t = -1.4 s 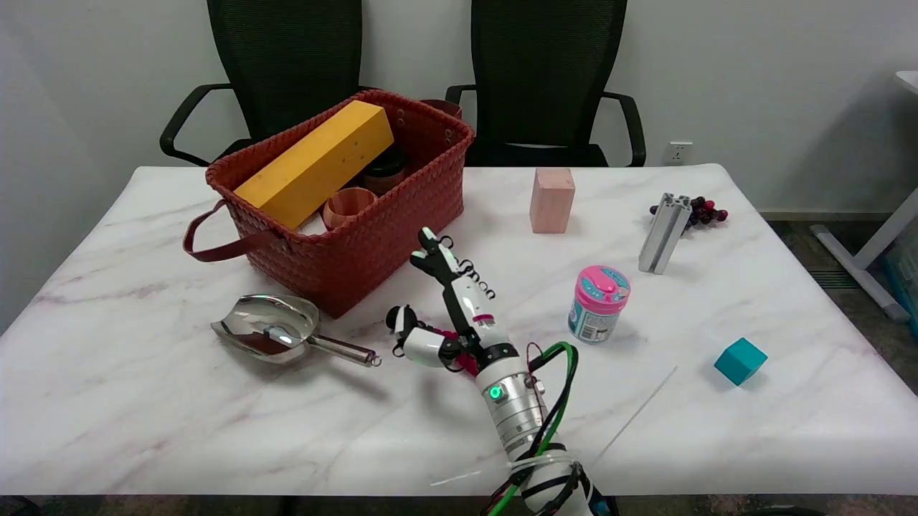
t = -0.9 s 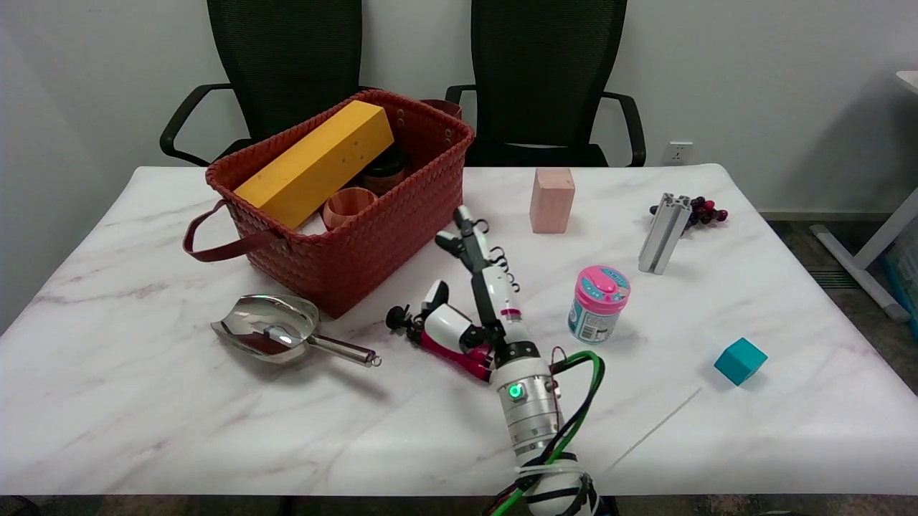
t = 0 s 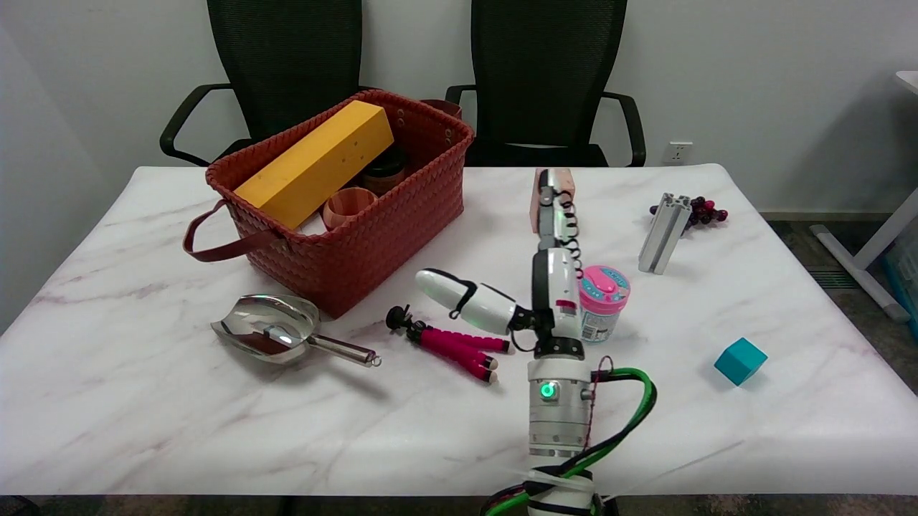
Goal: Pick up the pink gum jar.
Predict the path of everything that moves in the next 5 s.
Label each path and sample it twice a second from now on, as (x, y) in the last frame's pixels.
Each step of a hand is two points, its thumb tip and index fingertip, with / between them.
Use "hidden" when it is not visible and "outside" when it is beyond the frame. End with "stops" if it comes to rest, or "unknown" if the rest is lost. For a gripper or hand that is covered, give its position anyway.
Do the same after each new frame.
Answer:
pink-lidded gum jar: (598, 304) (598, 304) (598, 304) (598, 304) (598, 304) (598, 304) (598, 304) (597, 304) (591, 302) (588, 301) (583, 292)
five-fingered robot hand: (422, 277)/(546, 173) (486, 278)/(628, 197) (525, 278)/(663, 217) (557, 278)/(687, 236) (569, 279)/(687, 246) (569, 281)/(669, 249) (566, 285)/(652, 250) (561, 288)/(634, 252) (558, 286)/(603, 258) (555, 284)/(585, 262) (550, 269)/(577, 251)

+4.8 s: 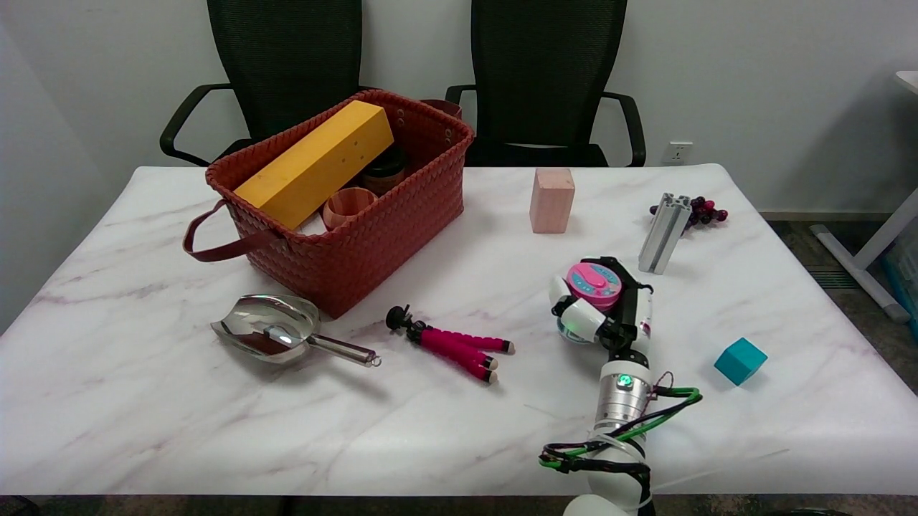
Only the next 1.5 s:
pink-lidded gum jar: (588, 301) (577, 278) (549, 232) (515, 172)
five-fingered robot hand: (555, 281)/(584, 261) (542, 251)/(567, 235) (512, 204)/(536, 185) (473, 142)/(496, 122)

